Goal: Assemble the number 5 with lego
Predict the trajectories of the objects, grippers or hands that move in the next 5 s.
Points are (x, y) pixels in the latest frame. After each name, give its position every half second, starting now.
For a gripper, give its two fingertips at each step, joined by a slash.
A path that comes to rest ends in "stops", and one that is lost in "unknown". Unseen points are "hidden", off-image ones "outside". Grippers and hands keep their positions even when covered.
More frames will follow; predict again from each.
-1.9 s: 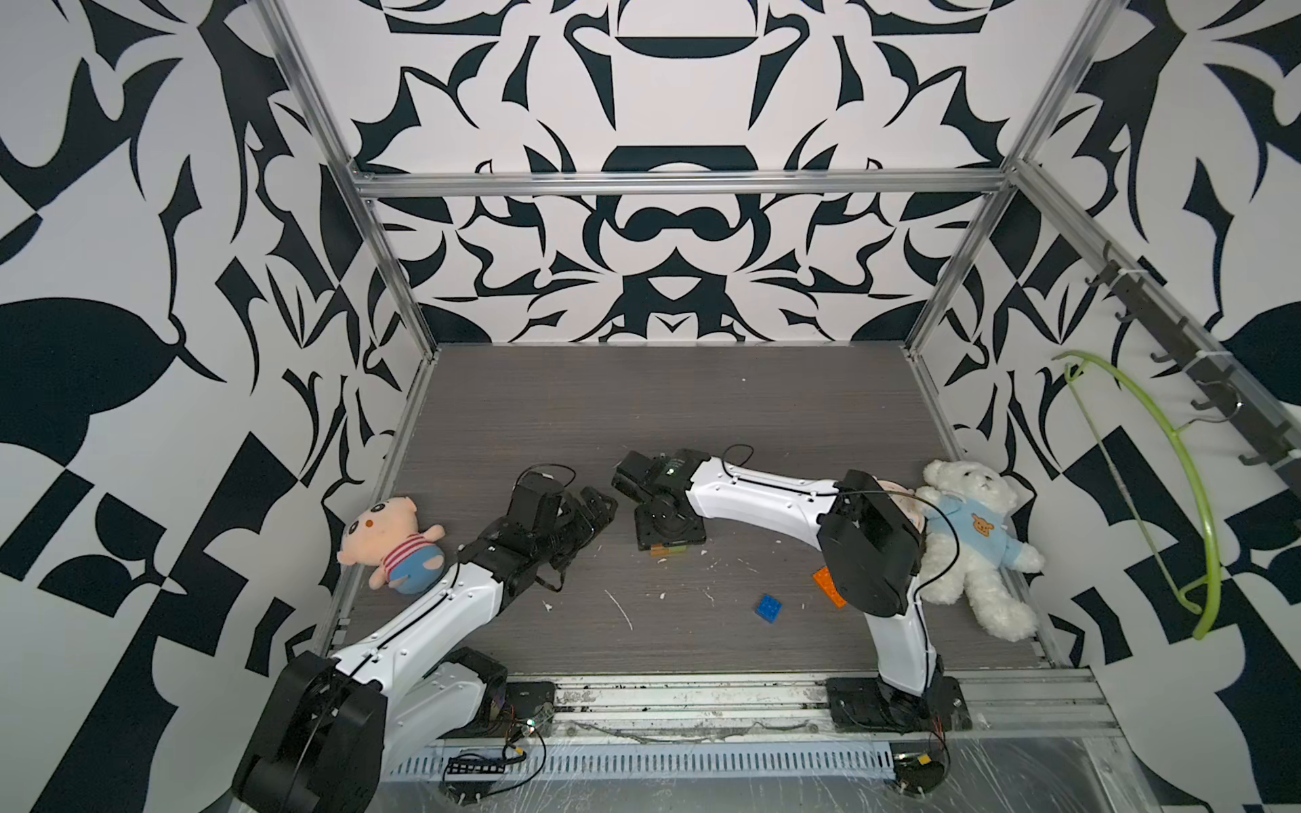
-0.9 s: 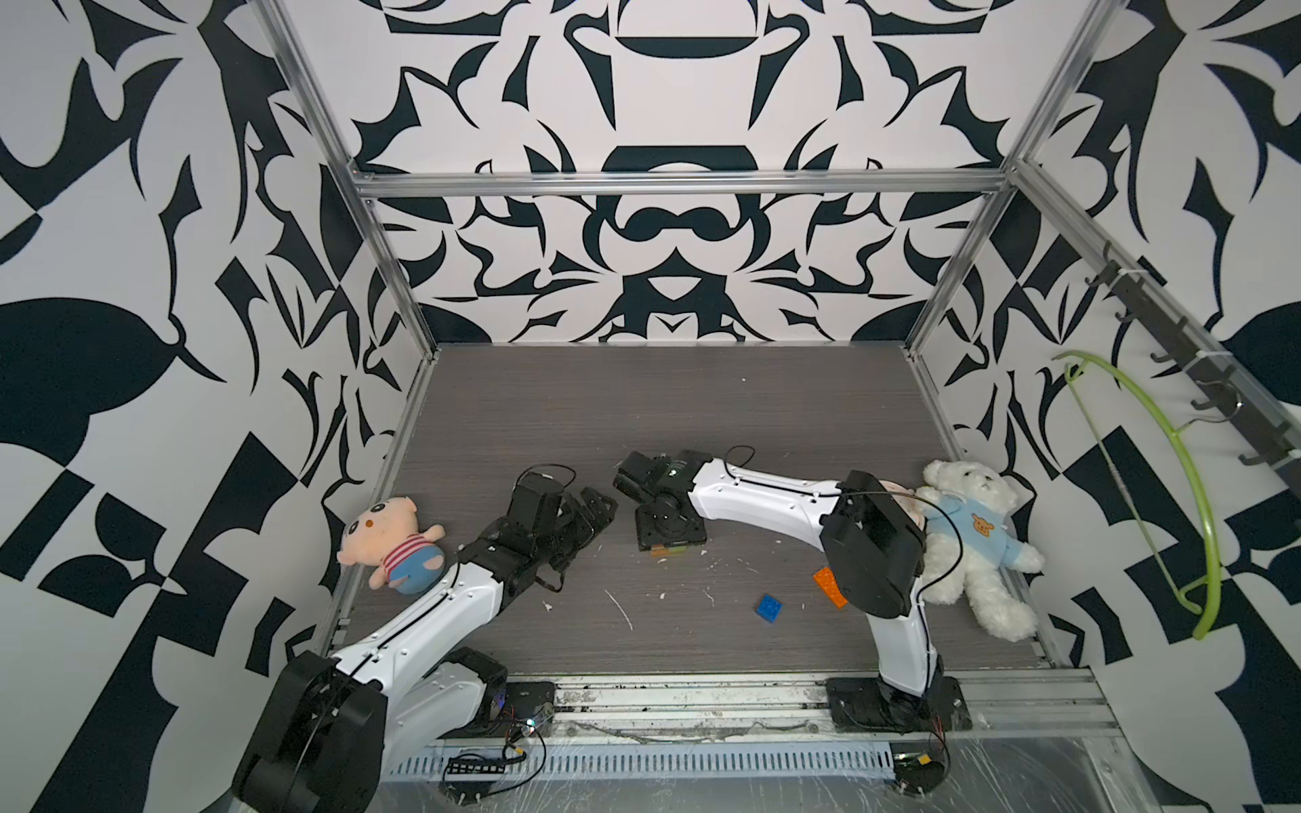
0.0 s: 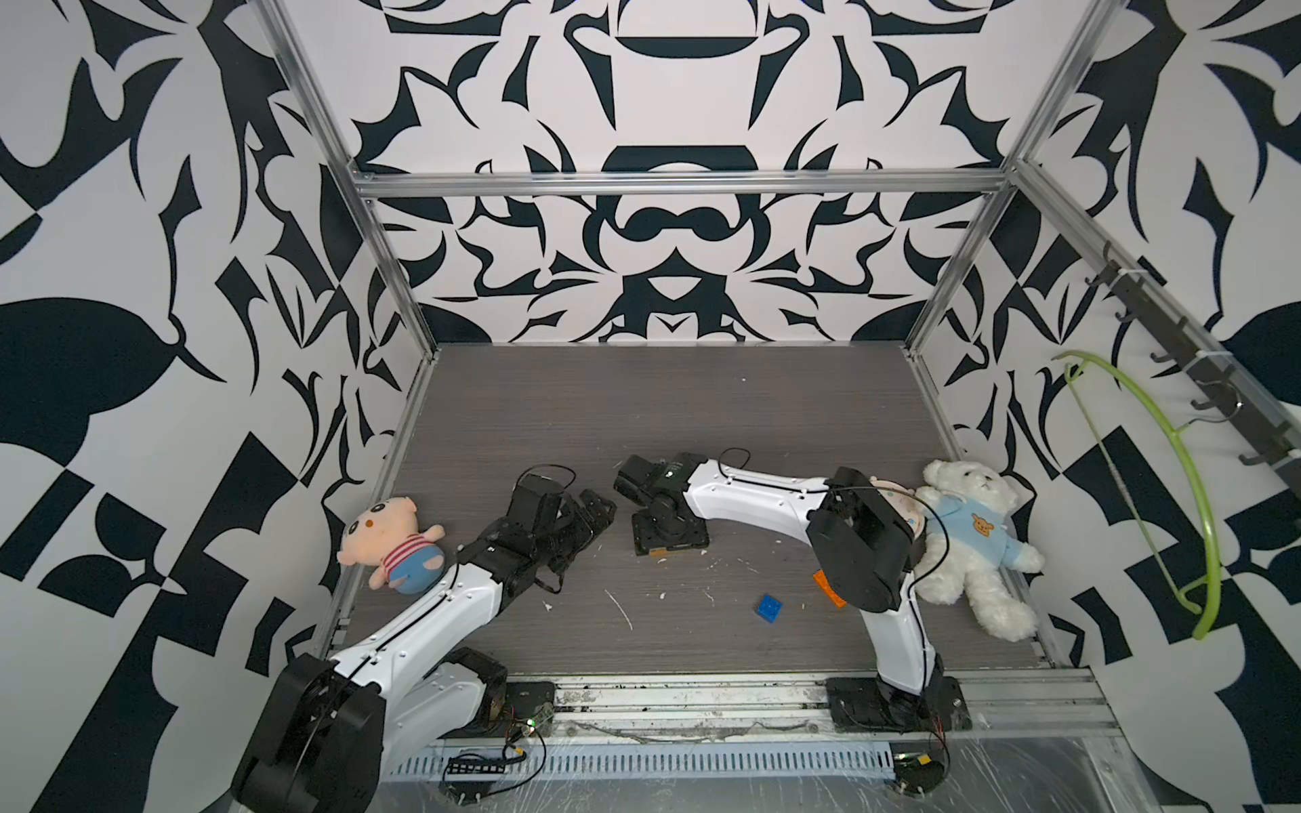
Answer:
orange and green lego stack: (669, 539) (669, 539) (669, 539) (669, 539) (669, 539) (669, 539) (669, 539) (665, 537) (649, 529) (626, 513) (616, 509)
left gripper: (594, 492)/(614, 508) (594, 492)/(615, 508) (600, 493)/(620, 509) (606, 494)/(626, 510) (628, 496)/(648, 512) (630, 496)/(650, 514) (624, 496)/(642, 516) (620, 498)/(636, 518) (612, 498)/(628, 520) (598, 498)/(612, 519) (598, 499)/(612, 521)
right gripper: (640, 551)/(703, 543) (644, 544)/(710, 537) (654, 540)/(695, 538) (665, 537)/(681, 539) (691, 522)/(705, 547) (687, 551)/(722, 567) (677, 547)/(713, 557) (671, 541)/(709, 549) (657, 533)/(692, 539) (632, 519)/(660, 523) (620, 511)/(646, 516)

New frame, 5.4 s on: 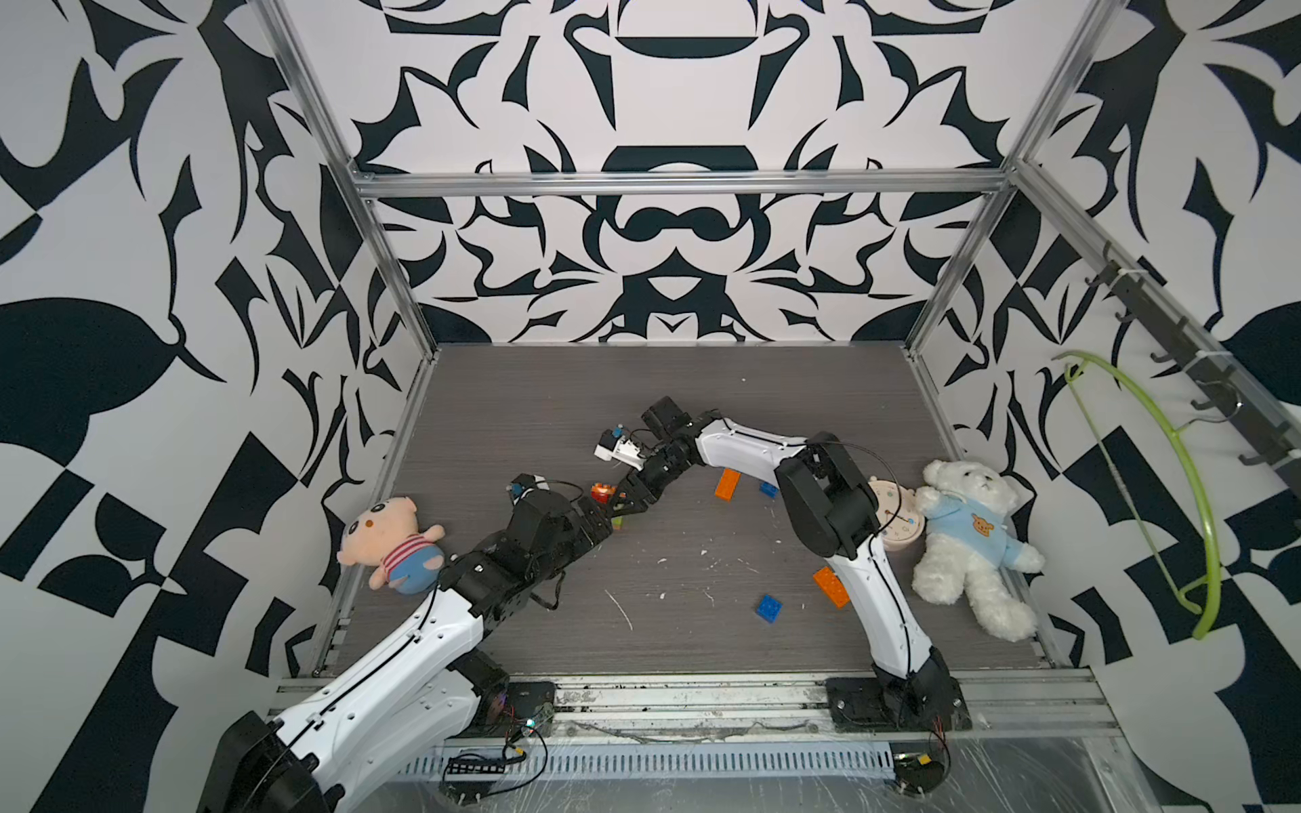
orange lego brick: (728, 484) (728, 484) (728, 484) (728, 484) (728, 484) (728, 484) (729, 485) (731, 494) (707, 516) (684, 545) (670, 560)
left gripper: (598, 500)/(612, 522) (600, 498)/(615, 522) (609, 496)/(625, 519) (647, 489)/(663, 511) (695, 479)/(709, 506) (699, 478)/(713, 506) (699, 477)/(713, 506) (681, 482)/(695, 510) (622, 500)/(634, 528) (600, 500)/(614, 524) (588, 500)/(605, 521)
right gripper: (610, 504)/(634, 510) (614, 493)/(640, 497) (651, 468)/(671, 479) (712, 458)/(738, 476) (726, 485)/(777, 495) (712, 478)/(759, 488) (713, 481)/(756, 488) (715, 488)/(749, 494) (695, 510)/(720, 520) (677, 547)/(701, 549) (666, 567)/(690, 564)

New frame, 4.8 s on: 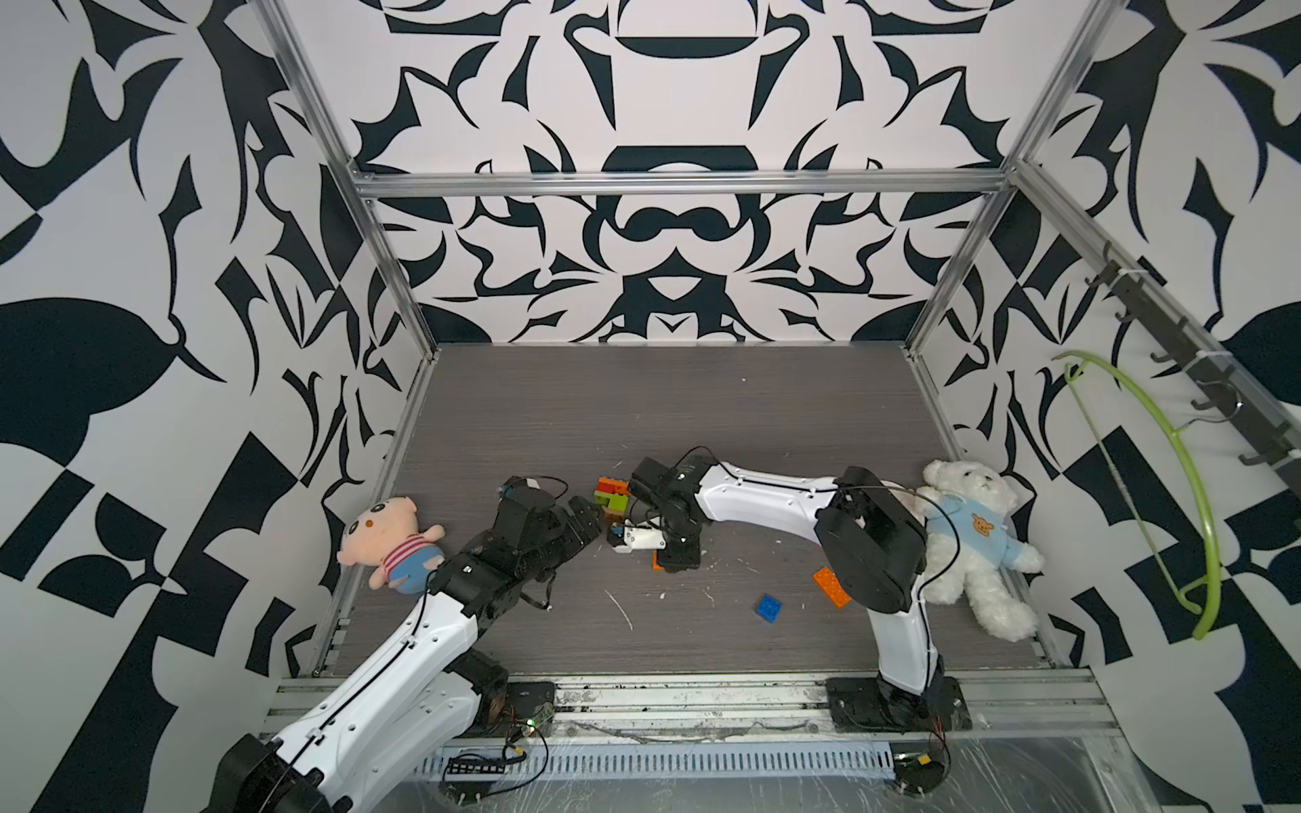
left gripper: (588, 500)/(604, 522) (589, 500)/(606, 520) (598, 502)/(614, 522) (613, 504)/(629, 526) (680, 534)/(689, 566) (702, 550)/(708, 580) (703, 549)/(709, 581) (696, 542)/(702, 575) (683, 536)/(689, 568) (666, 535)/(673, 565) (664, 534)/(670, 564)
right gripper: (667, 567)/(691, 565) (665, 567)/(689, 563) (665, 565)/(691, 563) (703, 533)/(722, 555) (749, 570)/(762, 597) (745, 604)/(774, 611) (748, 620)/(768, 622) (733, 608)/(753, 609) (718, 592)/(738, 591) (709, 583)/(732, 581) (709, 582)/(731, 580)

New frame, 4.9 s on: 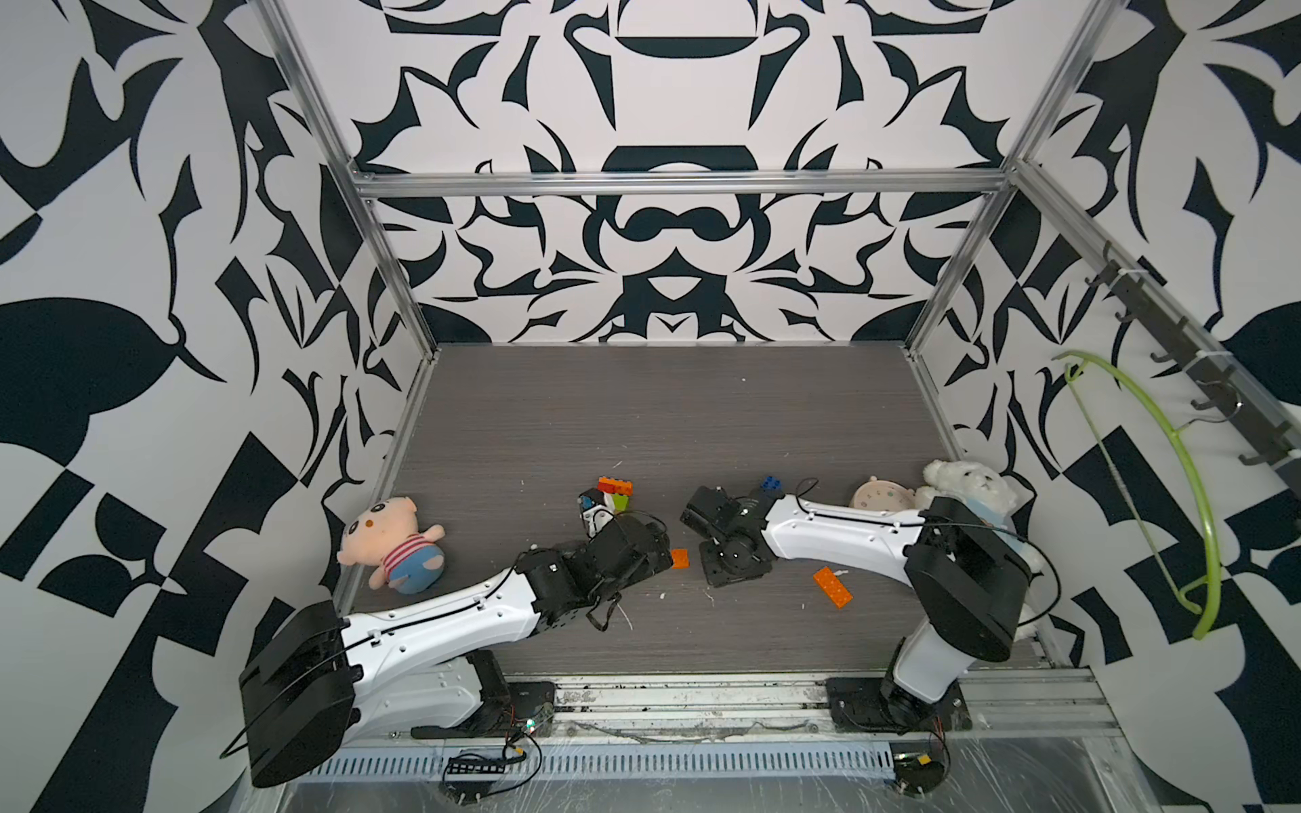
left gripper: (665, 535)/(671, 565) (662, 532)/(668, 561) (653, 530)/(660, 558) (634, 528)/(642, 555) stops
right gripper: (709, 583)/(732, 581) (704, 574)/(727, 573) (694, 569)/(717, 569) (675, 567)/(699, 567) (667, 563)/(691, 563) (663, 561)/(687, 561) (657, 561)/(683, 561) (655, 561)/(681, 561) (657, 561)/(683, 561) (663, 561)/(689, 561) (671, 557)/(697, 557)

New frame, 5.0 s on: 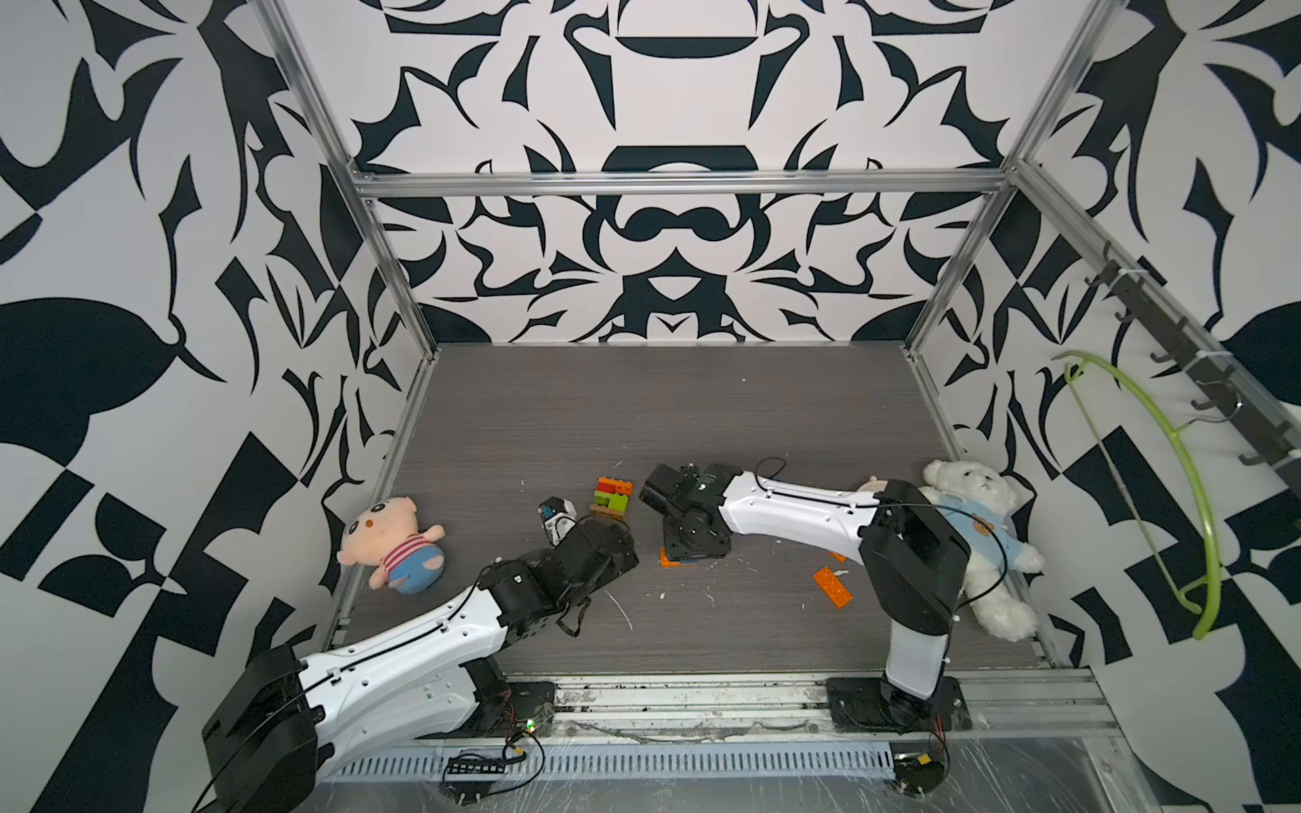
left gripper: (630, 530)/(638, 559) (633, 530)/(641, 559) (636, 530)/(644, 559) (639, 529)/(647, 558) (669, 526)/(675, 555) (717, 521)/(719, 551) (764, 517)/(763, 547) stops
right gripper: (671, 557)/(697, 557) (671, 557)/(697, 557) (671, 558)/(697, 558) (671, 559)/(697, 559) (699, 561)/(735, 571) (746, 564)/(798, 592) (793, 567)/(862, 613) (797, 567)/(867, 619) (795, 569)/(863, 618) (792, 568)/(856, 608) (788, 566)/(848, 596)

